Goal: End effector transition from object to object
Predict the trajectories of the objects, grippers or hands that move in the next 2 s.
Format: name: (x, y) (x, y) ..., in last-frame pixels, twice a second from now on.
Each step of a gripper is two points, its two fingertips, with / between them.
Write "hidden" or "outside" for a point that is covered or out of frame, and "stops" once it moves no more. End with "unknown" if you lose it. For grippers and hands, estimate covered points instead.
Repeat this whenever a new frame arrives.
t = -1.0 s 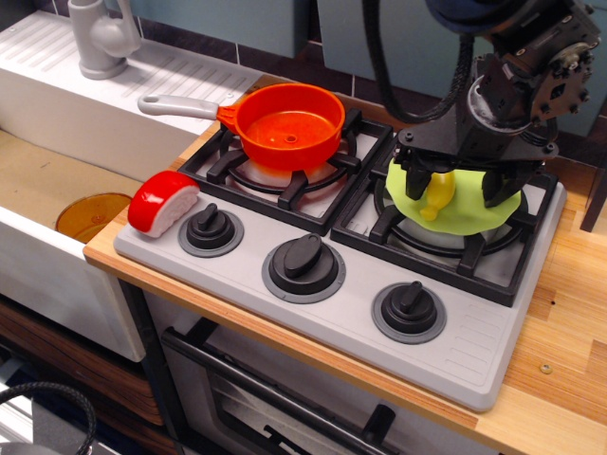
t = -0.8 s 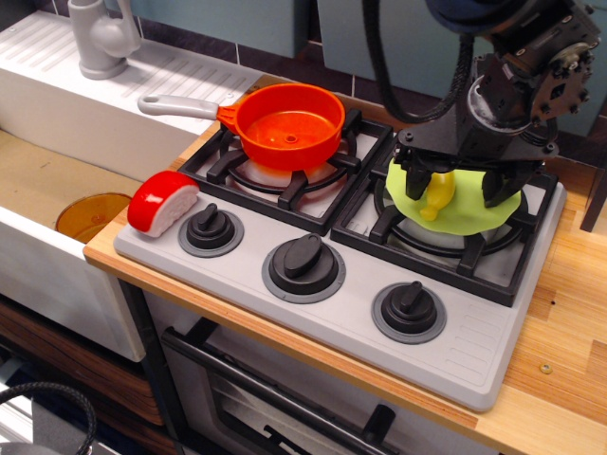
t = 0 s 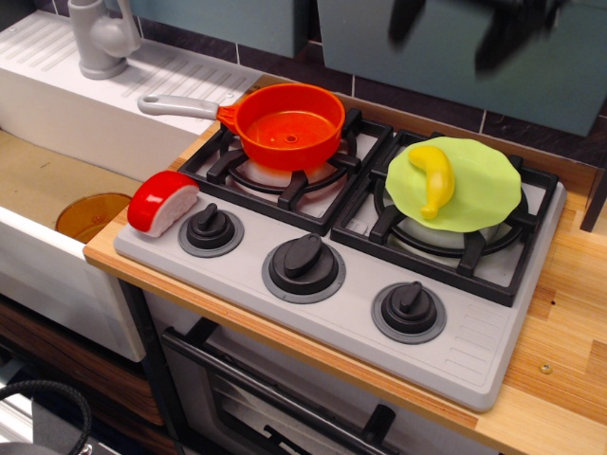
black robot gripper: (396, 45)/(483, 73) outside (183, 66)/(258, 91) (157, 113)/(228, 136) (132, 160)/(199, 180)

